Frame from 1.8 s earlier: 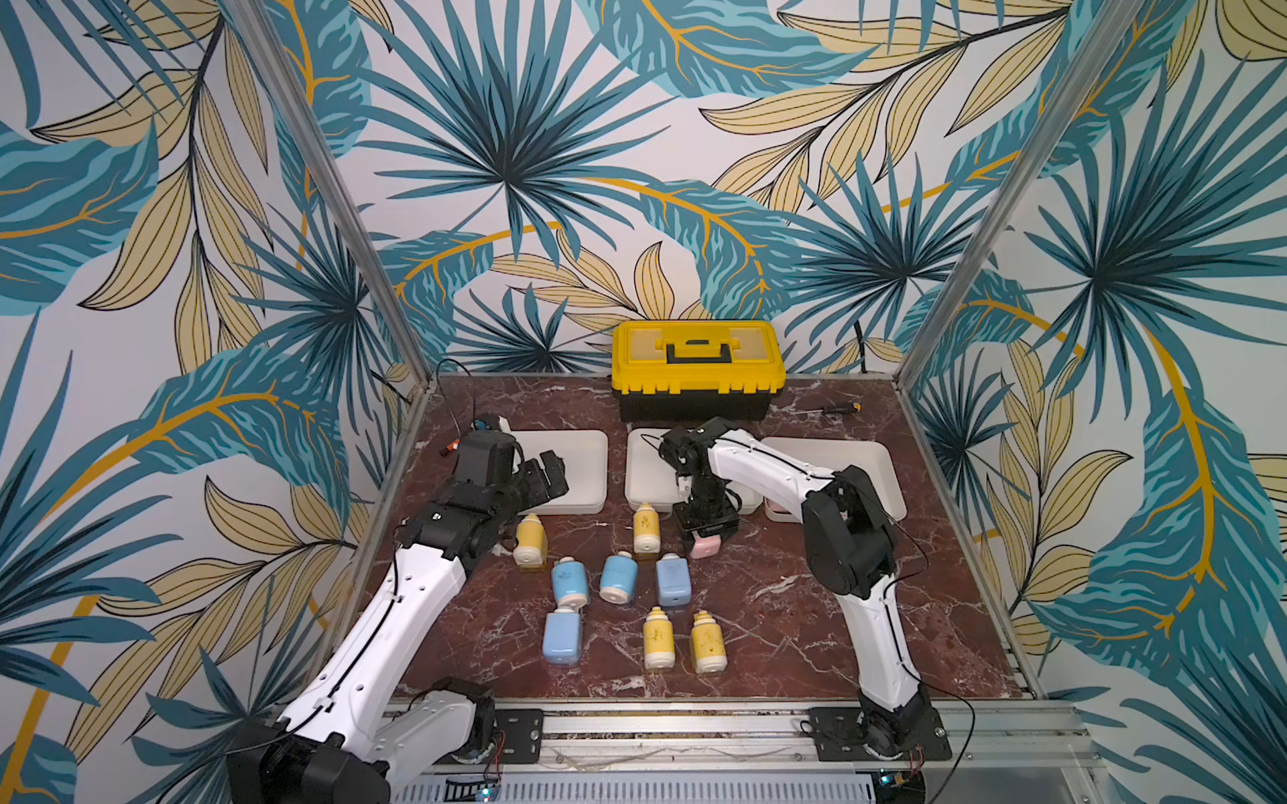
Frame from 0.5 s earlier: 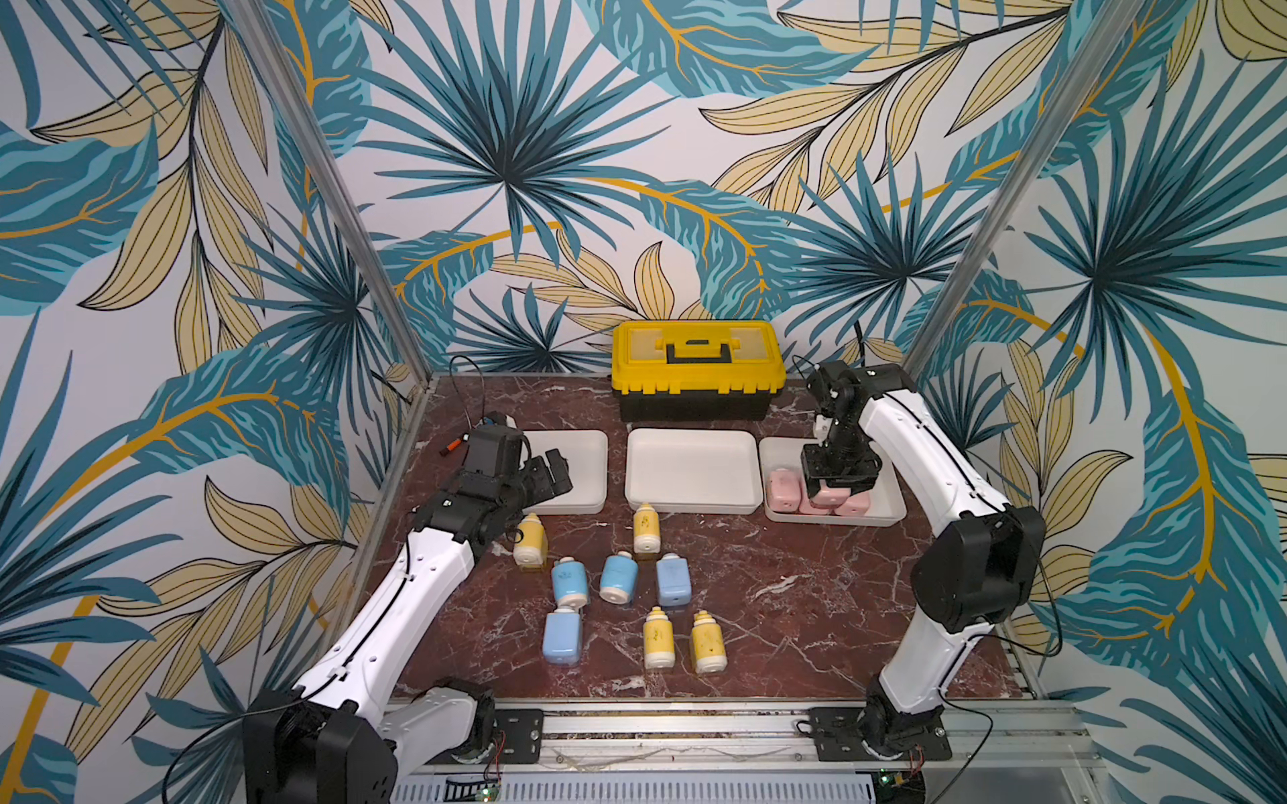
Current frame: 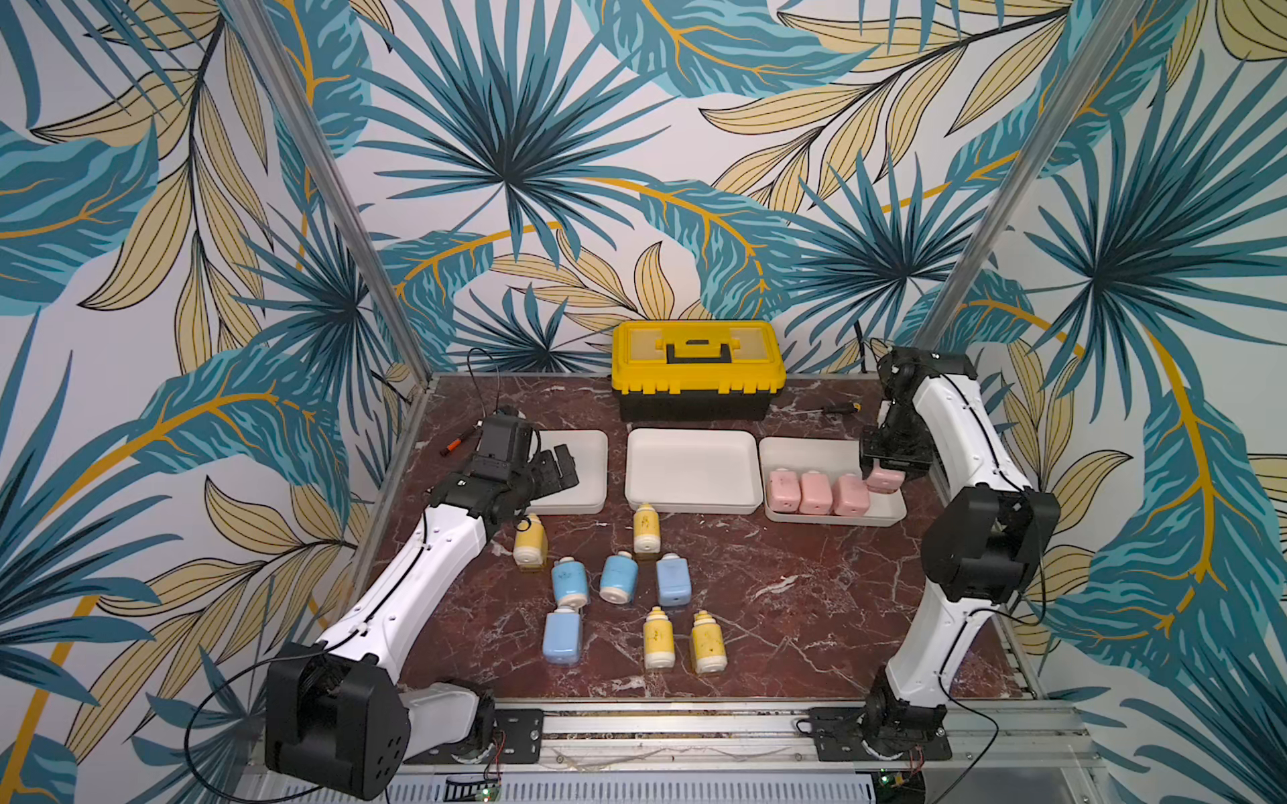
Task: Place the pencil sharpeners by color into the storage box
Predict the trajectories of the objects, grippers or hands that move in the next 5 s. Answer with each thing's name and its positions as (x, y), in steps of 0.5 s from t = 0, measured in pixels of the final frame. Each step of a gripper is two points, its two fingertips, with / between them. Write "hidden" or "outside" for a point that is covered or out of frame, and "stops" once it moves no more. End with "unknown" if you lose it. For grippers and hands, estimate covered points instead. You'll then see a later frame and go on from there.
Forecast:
pink pencil sharpener: (885, 476) (900, 484) (907, 491) (901, 494) (894, 495) stops
right gripper: (867, 470)/(907, 474) (882, 478)/(921, 483) (888, 484)/(927, 491) (882, 486)/(921, 494) (876, 487)/(915, 495) (871, 490)/(909, 498) (867, 492)/(908, 500) (867, 490)/(914, 498) (880, 483)/(931, 491) (892, 483)/(931, 494) (902, 483)/(931, 495)

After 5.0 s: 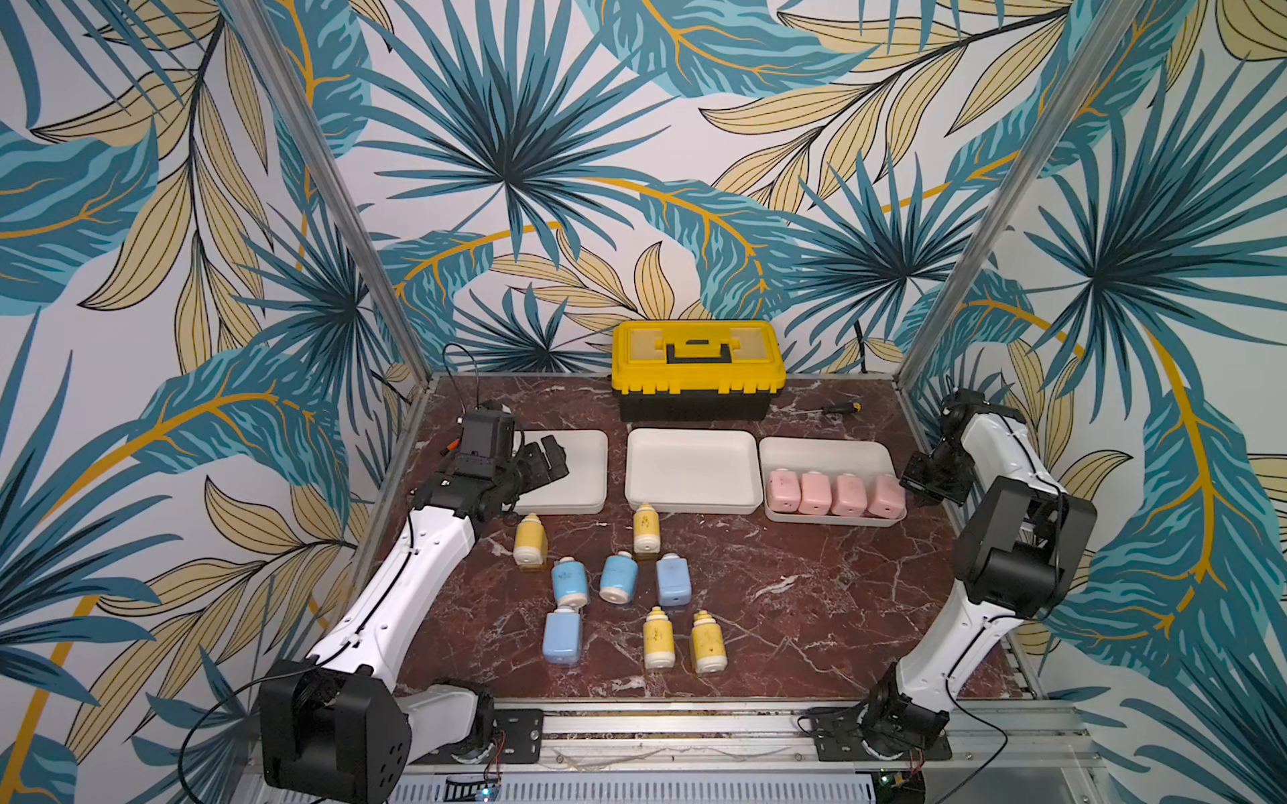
right gripper: (903, 482)/(931, 494) (897, 478)/(919, 493) (891, 479)/(908, 495) (887, 482)/(904, 498) (904, 470)/(926, 489) (861, 472)/(886, 492) (730, 509)/(754, 522) (656, 554)/(702, 559) (645, 571)/(699, 574) (647, 577)/(696, 579) (654, 581)/(694, 583)

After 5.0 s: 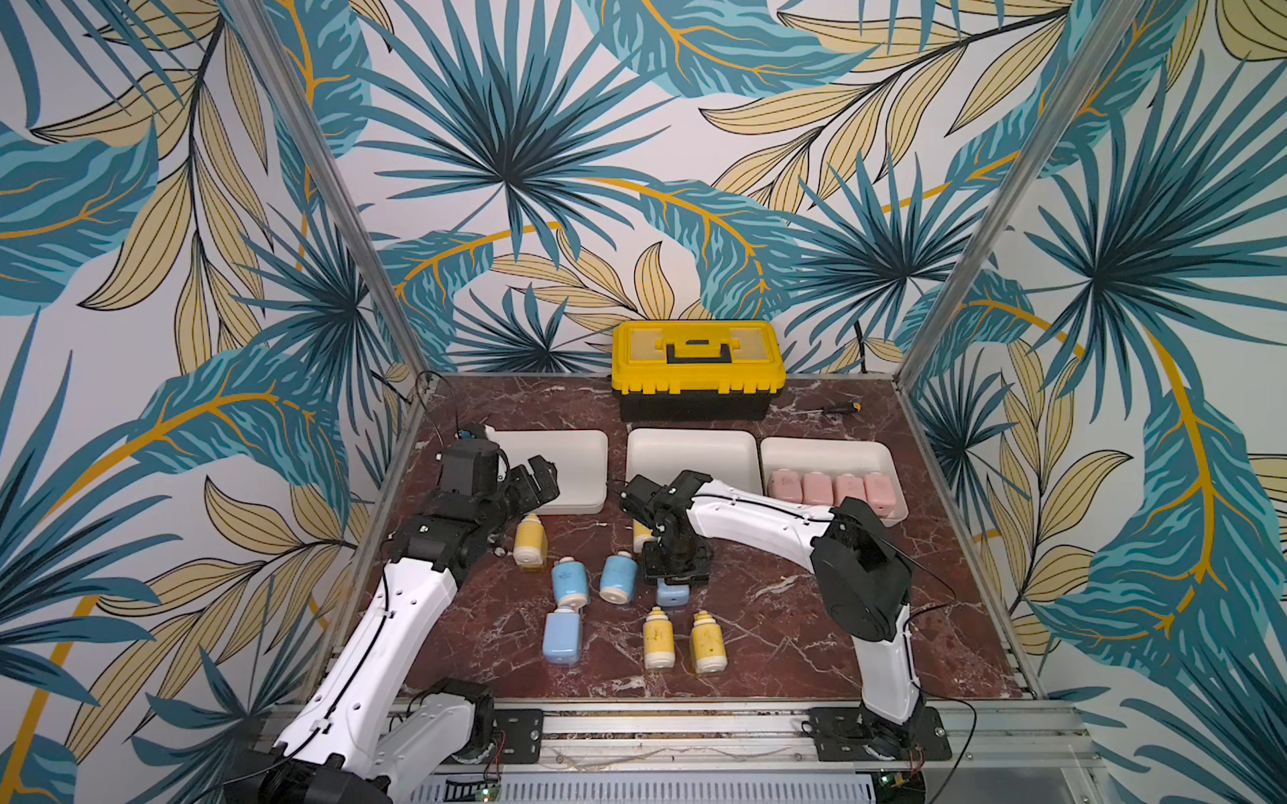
boxy blue pencil sharpener: (674, 581) (674, 581) (689, 576) (690, 531) (688, 476) (714, 474) (743, 480) stops
right gripper: (654, 581)/(694, 583) (656, 581)/(694, 583) (669, 573)/(711, 575) (670, 527)/(712, 529) (668, 472)/(710, 474) (696, 470)/(734, 472) (725, 476)/(764, 478) (727, 478)/(765, 480) (726, 480)/(764, 482) (723, 480)/(769, 482) (735, 458)/(783, 460)

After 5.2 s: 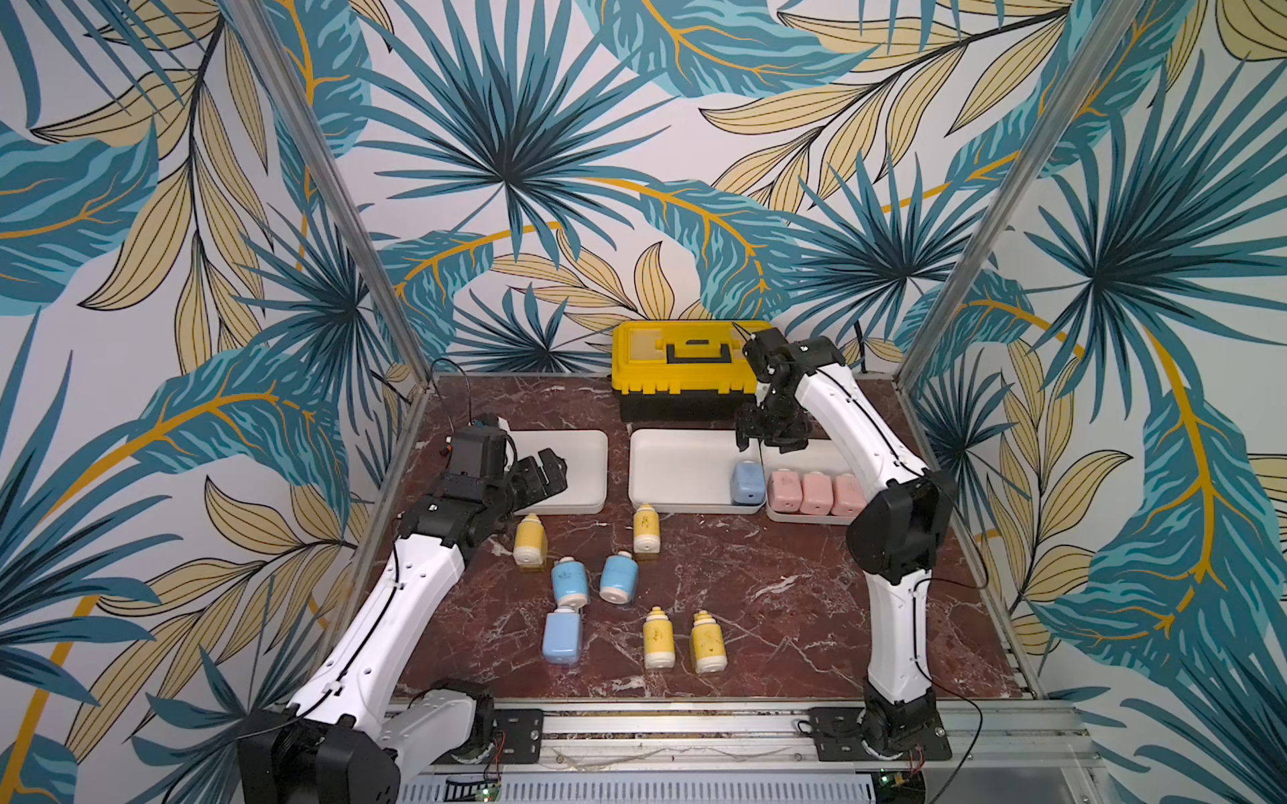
left gripper: (555, 454)/(567, 486) (599, 523)/(625, 539) (625, 575)/(665, 578) (599, 581)/(654, 583) (601, 577)/(653, 581) (599, 579)/(651, 583) (600, 579)/(648, 583) (604, 579)/(642, 583) (606, 577)/(645, 581) (610, 568)/(650, 570) (618, 559)/(658, 561)
right gripper: (742, 444)/(790, 446) (763, 470)/(803, 476) (777, 490)/(811, 500) (772, 494)/(806, 505) stops

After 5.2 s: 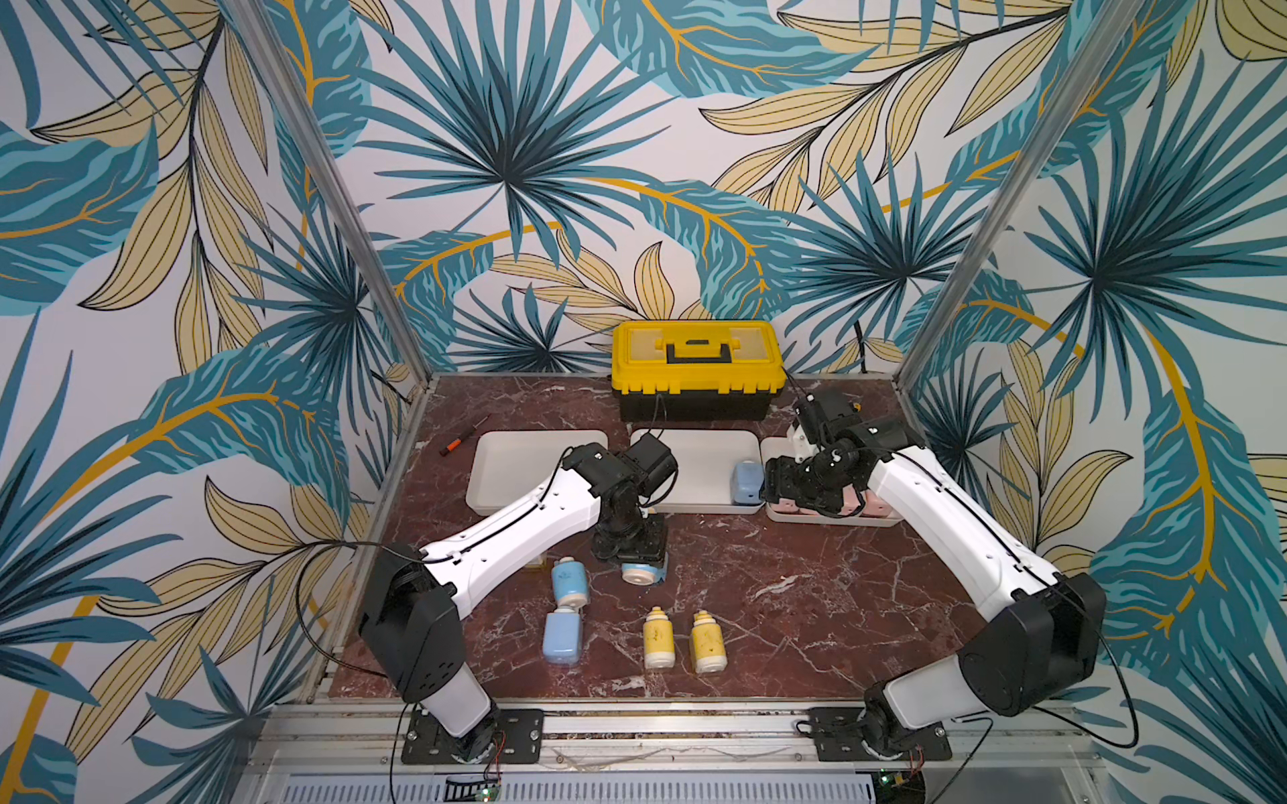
round blue pencil sharpener: (643, 563) (658, 521) (658, 477) (656, 463) (650, 470) stops
left gripper: (621, 557)/(662, 559) (631, 519)/(674, 519) (637, 473)/(676, 474) (638, 458)/(673, 460) (633, 465)/(668, 467) (629, 473)/(664, 475) (627, 475)/(664, 477) (627, 476)/(664, 478) (625, 476)/(668, 478) (623, 458)/(668, 460) (594, 490)/(642, 489)

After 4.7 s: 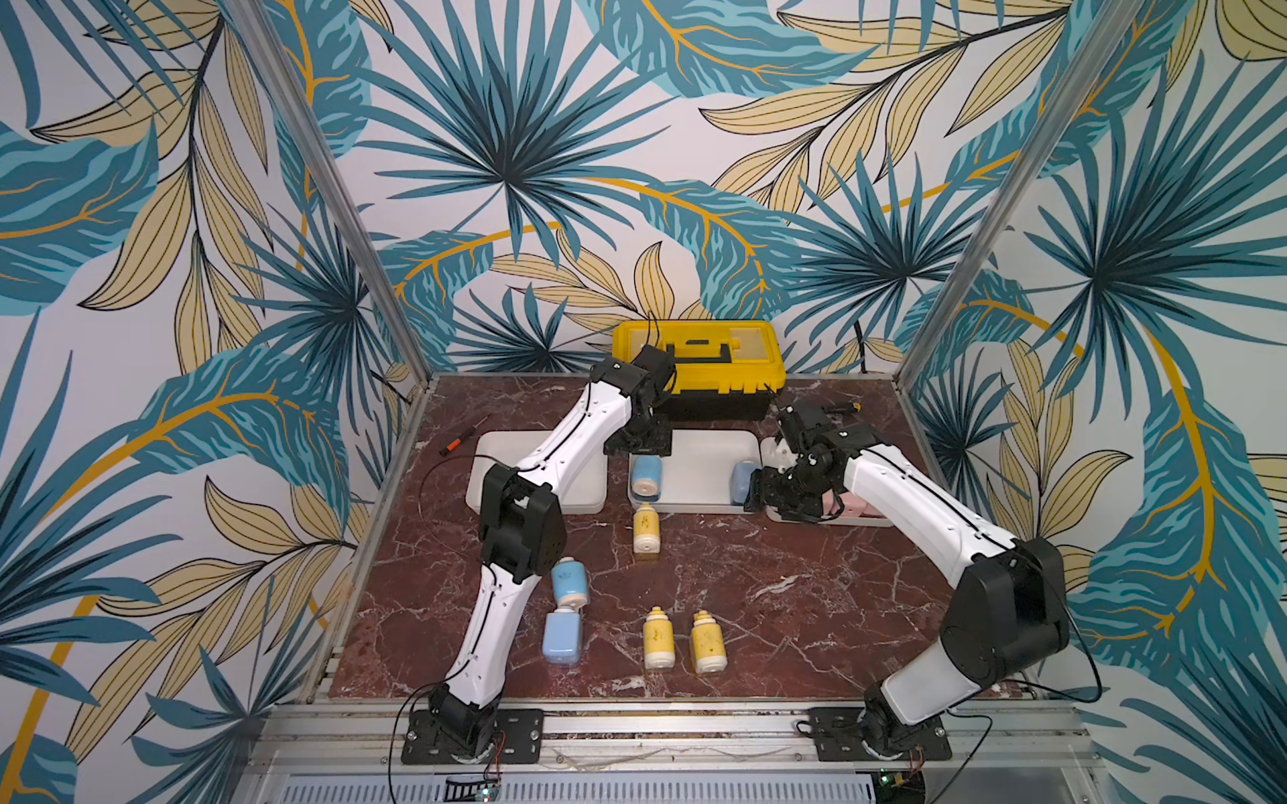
round blue pencil sharpener: (569, 583) (569, 583) (569, 583) (569, 583) (569, 583) (570, 584) (571, 585) (575, 581) (586, 561) (597, 526) (605, 498)
left gripper: (621, 450)/(668, 452) (576, 516)/(625, 514) (539, 577)/(592, 569) (543, 590)/(598, 578) (547, 585)/(600, 574) (549, 586)/(597, 577) (553, 589)/(593, 581) (557, 584)/(596, 576) (567, 564)/(606, 555) (577, 531)/(617, 522) (585, 505)/(625, 494)

